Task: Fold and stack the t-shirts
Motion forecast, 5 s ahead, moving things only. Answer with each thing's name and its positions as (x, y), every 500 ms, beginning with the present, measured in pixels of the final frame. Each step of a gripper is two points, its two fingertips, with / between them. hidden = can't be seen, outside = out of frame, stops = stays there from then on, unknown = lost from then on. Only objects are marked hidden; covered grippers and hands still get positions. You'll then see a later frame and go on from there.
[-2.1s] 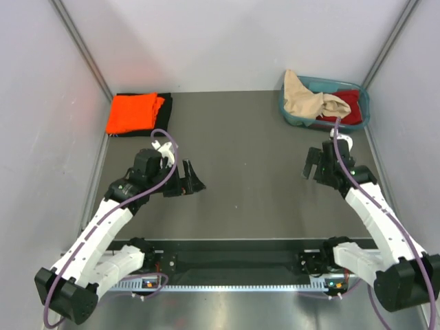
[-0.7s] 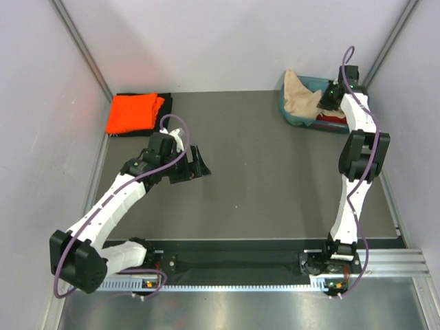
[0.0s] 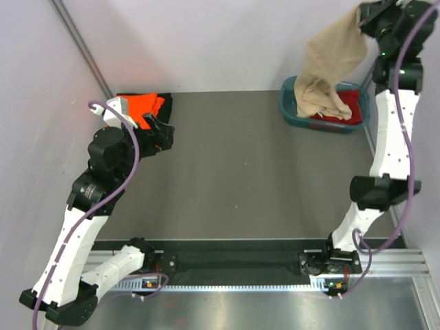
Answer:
beige t-shirt: (330, 69) (307, 115) (261, 196) (261, 196) (261, 196) (259, 194) (267, 166) (282, 161) (296, 181) (300, 187) (300, 187)
robot's left gripper: (150, 133)/(173, 127) (140, 136)/(165, 130) (170, 159)/(193, 158) (193, 185)/(212, 184) (195, 186)/(205, 187) (193, 176)/(193, 176) (157, 135)/(157, 135) (108, 125)/(108, 125) (165, 124)/(182, 124) (232, 178)/(246, 179) (256, 205)/(269, 207)
robot's right gripper: (361, 5)/(361, 5) (264, 40)/(268, 40) (262, 143)/(276, 145) (286, 186)/(306, 191) (289, 187)/(304, 191) (288, 187)/(288, 187) (312, 140)/(312, 140) (325, 114)/(325, 114) (277, 125)/(286, 127) (297, 180)/(311, 184) (320, 200)/(335, 212)

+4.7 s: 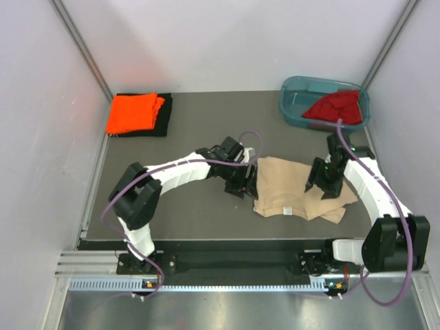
beige t-shirt: (300, 187) (300, 187) (299, 188) (291, 183) (210, 174) (189, 146) (152, 134) (120, 136) (184, 172) (228, 176) (242, 174)
robot's left gripper: (245, 197)/(258, 198) (256, 206)/(269, 208) (257, 207)/(260, 207) (244, 168)/(244, 168) (164, 110)/(164, 110) (137, 83)/(137, 83) (96, 79)/(96, 79) (9, 77)/(9, 77) (221, 128)/(221, 128) (268, 156)/(268, 156) (259, 146)/(273, 151)
robot's right gripper: (308, 191)/(322, 198) (317, 206)/(332, 218) (314, 210)/(317, 212) (288, 193)/(288, 193) (208, 196)/(208, 196) (231, 112)/(231, 112) (201, 76)/(201, 76) (171, 62)/(171, 62) (248, 102)/(248, 102) (312, 137)/(312, 137) (343, 154)/(345, 155)

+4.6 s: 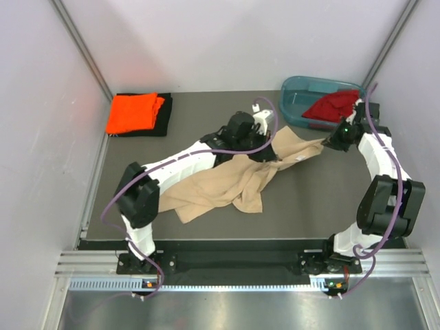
beige t-shirt: (237, 173) (244, 174) (250, 174) (253, 175) (253, 175) (253, 175) (253, 175) (253, 175) (253, 175) (253, 175) (251, 170)
robot's left gripper: (277, 159)/(277, 159) (226, 136)/(240, 137) (167, 184)/(177, 176) (157, 208)/(167, 198) (161, 208)/(168, 201) (165, 201)/(165, 201) (166, 199)/(166, 199) stops
robot's right gripper: (324, 144)/(324, 144) (343, 153)/(348, 156) (304, 137)/(316, 140) (281, 169)/(294, 169) (281, 178)/(292, 177) (280, 203)/(286, 203) (265, 213)/(271, 214) (264, 214)/(268, 215) (264, 212)/(269, 215) (264, 207)/(268, 210) (267, 210)/(267, 210)

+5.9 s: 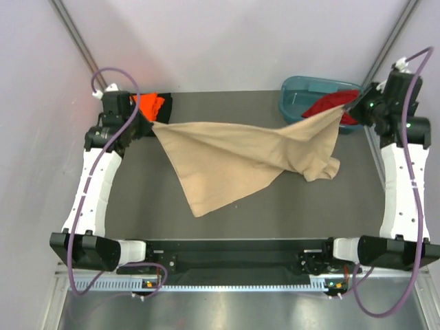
beige t-shirt: (246, 155) (245, 129) (262, 101) (259, 126) (253, 160) (246, 195) (247, 188) (246, 184) (246, 188) stops
robot's left gripper: (151, 125)/(151, 125) (142, 86)/(142, 86) (131, 52)/(131, 52) (86, 42)/(86, 42) (57, 67)/(57, 67) (161, 114)/(161, 114) (168, 126)/(168, 126) (165, 120)/(165, 120) (171, 130)/(171, 130) (168, 138)/(168, 138) (164, 146)/(164, 146)
robot's right gripper: (346, 107)/(346, 107) (360, 70)/(360, 70) (388, 15)/(388, 15) outside outside (335, 103)/(335, 103) (317, 107)/(317, 107) (311, 116)/(311, 116) (318, 138)/(318, 138) (316, 159)/(316, 159) (315, 166)/(315, 166)

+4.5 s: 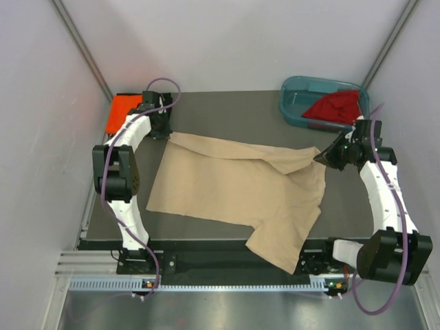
robot's left gripper: (168, 138)/(168, 138) (164, 146)/(164, 146) (165, 150)/(165, 150) (160, 151)/(166, 150) (162, 135)/(170, 132) (200, 142)/(207, 140) (236, 173)/(243, 173) (221, 167)/(227, 167) (212, 166)/(219, 166) (208, 166)/(215, 165) (204, 168)/(211, 167)
robot's right gripper: (316, 159)/(316, 159) (315, 166)/(315, 166) (311, 180)/(311, 180) (308, 189)/(309, 189) (318, 150)/(324, 155) (311, 159)/(317, 164) (286, 187)/(294, 190) (275, 190)/(285, 188) (280, 192)/(282, 191) (284, 172)/(284, 172) (286, 157)/(287, 157)

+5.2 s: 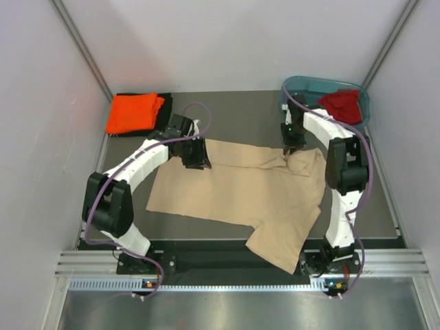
robot's left gripper: (204, 168)/(211, 167) (204, 171)/(211, 170) (204, 171)/(211, 170) (198, 167)/(204, 165) (187, 156)/(193, 153) (182, 155)/(188, 153) (179, 154)/(185, 151) (180, 149)/(185, 147) (182, 147)/(188, 144) (196, 154)/(202, 151) (197, 152)/(202, 149)
robot's right gripper: (285, 154)/(290, 154) (282, 167)/(290, 167) (281, 168)/(286, 168) (280, 168)/(284, 168) (278, 172)/(278, 172) (270, 185)/(270, 185) (266, 190)/(266, 190) (259, 192)/(259, 193) (260, 172)/(266, 177) (313, 164)/(315, 165) (315, 161)/(315, 161)

